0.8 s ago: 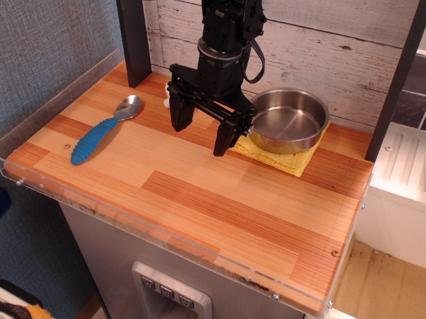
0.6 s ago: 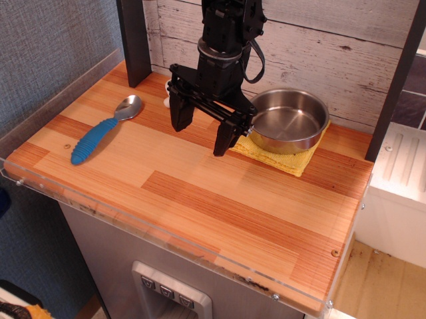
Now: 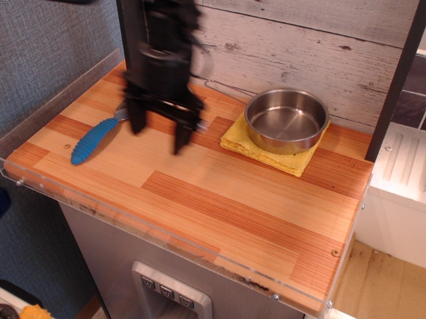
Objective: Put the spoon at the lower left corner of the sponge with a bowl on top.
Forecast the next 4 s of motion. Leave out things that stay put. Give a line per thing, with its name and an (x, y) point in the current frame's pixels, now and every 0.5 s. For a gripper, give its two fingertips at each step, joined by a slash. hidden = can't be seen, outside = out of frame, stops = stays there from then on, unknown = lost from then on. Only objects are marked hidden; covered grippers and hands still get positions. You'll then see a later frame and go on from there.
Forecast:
blue-handled spoon: (104, 130) (104, 130) (104, 130) (108, 131) (127, 139) (145, 147) (186, 164) (176, 165) (174, 165)
black robot gripper: (137, 132)/(177, 154) (78, 126)/(117, 141) (83, 129)/(116, 144) (95, 132)/(119, 143) (115, 140)/(137, 149) (136, 148)/(156, 156) (176, 165)/(196, 175) (166, 165)/(185, 175) (158, 150)/(190, 167)

